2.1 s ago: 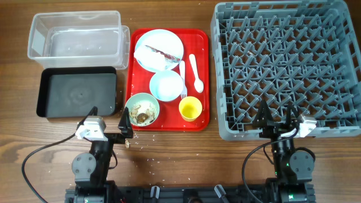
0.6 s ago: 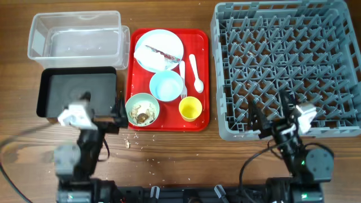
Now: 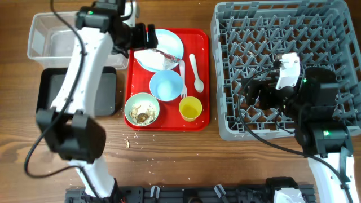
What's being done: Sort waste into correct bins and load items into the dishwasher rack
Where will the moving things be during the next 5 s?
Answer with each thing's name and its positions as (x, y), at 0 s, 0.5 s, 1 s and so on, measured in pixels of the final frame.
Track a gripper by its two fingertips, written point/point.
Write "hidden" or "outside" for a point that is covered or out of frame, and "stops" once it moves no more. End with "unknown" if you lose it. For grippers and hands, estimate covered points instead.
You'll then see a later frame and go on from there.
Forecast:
white napkin: (151, 58) (152, 58) (161, 62) (132, 44) (105, 38) (93, 47) stops
red wrapper: (164, 54) (164, 54) (164, 59) (134, 41) hidden hidden (103, 37) stops
yellow cup: (191, 109) (191, 109) (191, 109) (191, 109) (191, 109) (191, 109) (191, 109) (191, 106) (195, 78) (200, 64) (205, 67)
robot's left gripper: (131, 46)/(157, 43) (141, 49)/(164, 38) (158, 61)/(163, 59) (143, 28)/(143, 28) (89, 41)/(107, 25) (112, 56)/(138, 47) (162, 100)/(182, 101) (181, 105)/(181, 105) (180, 75)/(180, 75) (189, 70)/(189, 70) (193, 73)/(193, 73)
robot's right gripper: (242, 80)/(270, 75) (242, 81)/(269, 77) (237, 88)/(263, 86) (237, 87)/(262, 86) (237, 87)/(262, 85) (237, 86)/(262, 84) (237, 85)/(262, 83) (237, 85)/(262, 83) (218, 77)/(232, 70) (209, 78)/(210, 64) (209, 73)/(209, 61)

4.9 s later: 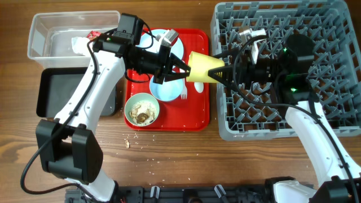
yellow cup: (205, 68) (206, 67) (219, 59) (235, 84) (240, 110) (239, 119) stops
green bowl: (142, 109) (142, 109) (142, 109) (142, 109) (142, 109) (142, 109) (142, 109) (141, 109) (139, 113) (109, 89) (80, 77)
rice and food scraps: (142, 113) (142, 113) (142, 113) (142, 113) (142, 113) (142, 113) (142, 113) (141, 113) (139, 117) (108, 91) (75, 88)
robot's left gripper: (193, 73)/(193, 73) (194, 72)/(194, 72) (191, 73)/(194, 67) (150, 61)/(161, 57) (144, 62)/(156, 58) (143, 66)/(157, 61) (148, 110)/(165, 114) (155, 111)/(159, 112) (155, 116)/(155, 116) (123, 81)/(124, 81) (80, 68)/(80, 68)
robot's right gripper: (209, 73)/(209, 60) (206, 75)/(206, 63) (214, 68)/(215, 60) (244, 84)/(257, 90) (236, 109)/(255, 112) (231, 106)/(257, 109) (226, 86)/(255, 88) (225, 84)/(255, 86) stops

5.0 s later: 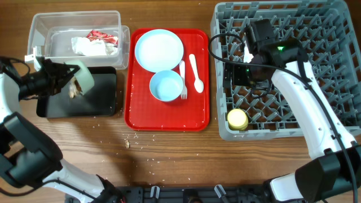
green bowl: (80, 77) (81, 70) (79, 76) (101, 88) (141, 110) (148, 111) stops
rice and food scraps: (75, 88) (81, 94) stops
light blue bowl: (166, 86) (166, 86) (166, 86) (167, 85) (167, 84) (168, 84) (168, 84) hidden hidden (253, 11) (243, 17)
robot's left gripper: (80, 68)/(80, 68) (74, 62)/(74, 62) (57, 66)/(57, 66) (97, 72)/(97, 72) (162, 112)/(162, 112) (157, 105)/(162, 104) (111, 81)/(122, 74) (103, 84)/(128, 69) stops
robot's right gripper: (225, 82)/(254, 84) (225, 82)/(254, 84) (225, 82)/(254, 83) (224, 82)/(253, 82) (224, 82)/(253, 81) (211, 69)/(236, 69) (178, 79)/(189, 80) (184, 88)/(184, 88) (272, 16)/(273, 16) (262, 7)/(262, 7) (245, 12)/(246, 12)

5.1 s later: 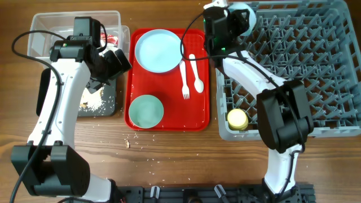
green bowl: (146, 111) (146, 111) (151, 109) (156, 107) (204, 67) (244, 51) (246, 66) (238, 81) (237, 83) stops
light blue bowl: (240, 19) (230, 39) stops
light blue plate: (159, 51) (159, 51) (159, 51) (159, 51) (159, 51) (159, 51) (159, 51) (159, 51) (159, 51) (172, 44) (204, 26)
robot's right gripper: (241, 16)/(248, 11) (202, 31)/(222, 17) (161, 90)/(179, 89) (163, 109)/(163, 109) (219, 64)/(220, 64) (267, 40)/(267, 40) (241, 59)/(243, 56) (203, 41)/(228, 29) (181, 43)/(203, 43) (174, 56)/(183, 57) (181, 58)/(181, 58)

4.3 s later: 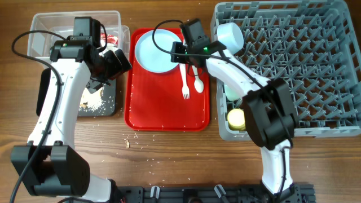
light blue plate: (159, 51) (191, 33) (224, 15) (266, 21) hidden (265, 37) stops
white plastic fork: (184, 80) (185, 82) (186, 84) (187, 85) (187, 85) (187, 85) (187, 85) (187, 85) (186, 86) (186, 86) (214, 73)
robot's right gripper: (172, 52)/(184, 53) (181, 59)/(181, 59) (218, 4)/(218, 4) (302, 8)/(302, 8) (286, 9)/(286, 8) (257, 23)/(283, 4) (181, 61)/(200, 58) (178, 90)/(190, 90) (181, 86)/(192, 86) (185, 88)/(186, 88) (212, 69)/(213, 69)

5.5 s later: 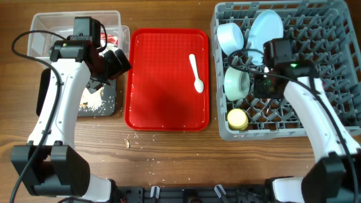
white plastic fork: (266, 85) (264, 95) hidden (263, 100) stops
white plastic spoon: (196, 74) (196, 74) (196, 74) (195, 74) (196, 73) hidden hidden (256, 101) stops
robot's right gripper: (266, 91)/(267, 91) (252, 77)/(263, 77) (189, 73)/(202, 72) (190, 87)/(204, 87) (195, 86)/(196, 86) (201, 63)/(202, 63) (263, 98)/(264, 98) (253, 100)/(267, 100) (283, 92)/(320, 101) (268, 85)/(300, 88) (251, 105)/(280, 101)

